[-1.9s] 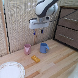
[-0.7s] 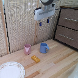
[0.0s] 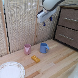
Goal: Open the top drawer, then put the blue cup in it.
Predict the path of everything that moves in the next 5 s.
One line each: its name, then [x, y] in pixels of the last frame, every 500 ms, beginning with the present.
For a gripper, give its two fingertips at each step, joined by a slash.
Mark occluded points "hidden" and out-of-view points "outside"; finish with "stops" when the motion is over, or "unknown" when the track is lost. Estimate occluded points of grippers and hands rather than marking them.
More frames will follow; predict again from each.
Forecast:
brown fabric drawer: [70, 19] [70, 19] [70, 19] [70, 19] [70, 19] [70, 19] [70, 19] [70, 19] [70, 19] [70, 19] [68, 20]
gripper: [50, 21]/[45, 25] [51, 20]/[46, 26] [53, 20]/[49, 26] [56, 20]/[53, 26] [61, 18]/[58, 25] [65, 15]/[62, 23] [69, 15]/[66, 22] [72, 16]/[69, 23] [72, 18]/[71, 23] [71, 19]/[71, 20] [66, 21]/[66, 22]

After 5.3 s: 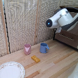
brown fabric drawer: [67, 21] [65, 23] stops
gripper: [64, 22]/[64, 23] [61, 25]/[61, 26] [61, 21]/[60, 26] [60, 21]/[57, 28] [58, 26]/[56, 33] [57, 30]/[54, 37] [57, 33]/[53, 39] [57, 33]/[52, 38] [55, 33]/[50, 39] [51, 36]/[46, 40] [50, 39]/[46, 43]

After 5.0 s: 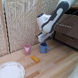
blue cup: [44, 48] [44, 48] [44, 48] [44, 48] [44, 48] [43, 47] [41, 44] [39, 39] [42, 31] [47, 26] [52, 21]
gripper: [50, 39]/[46, 43] [51, 41]/[47, 44] [49, 44]/[44, 47] [49, 45]/[44, 47] [47, 46]/[46, 47] [46, 46]/[46, 46] [45, 43]/[44, 43] [42, 39]/[42, 39] [46, 31]/[45, 31] [51, 27]/[51, 27] [56, 23]/[56, 23]

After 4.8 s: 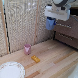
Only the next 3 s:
blue cup: [50, 23] [54, 18] [54, 15] [55, 11] [56, 7] [61, 2] [64, 0]
gripper: [54, 24]/[54, 24] [58, 19]/[57, 19] [56, 13]/[55, 13] [57, 12]/[56, 12] [58, 5]/[57, 5] outside outside

